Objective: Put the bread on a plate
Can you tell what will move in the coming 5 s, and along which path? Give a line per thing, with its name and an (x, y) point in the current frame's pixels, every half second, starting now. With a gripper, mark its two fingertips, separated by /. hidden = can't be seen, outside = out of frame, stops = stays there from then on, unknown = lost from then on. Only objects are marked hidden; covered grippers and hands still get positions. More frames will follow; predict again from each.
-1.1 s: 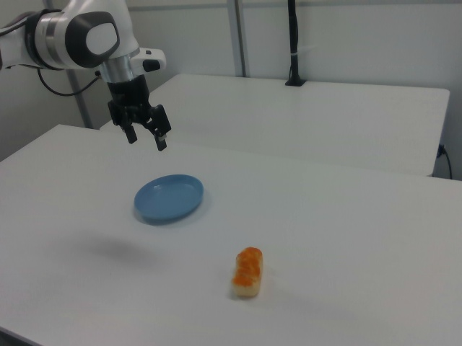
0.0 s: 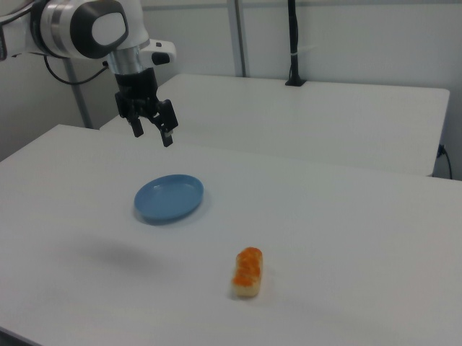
orange-topped bread: (248, 272) (248, 272) (248, 272) (246, 268) (236, 243) (227, 218) (214, 200) (196, 195) (177, 189) stops
gripper: (169, 145)/(143, 137) (187, 164)/(158, 157) (243, 208)/(210, 203) (262, 248)/(226, 246) (271, 276)/(238, 275) (258, 268)/(247, 268) (211, 192)/(200, 189) (173, 183)/(162, 179) (182, 190)/(160, 183) (183, 176)/(159, 170) (170, 148)/(143, 141)

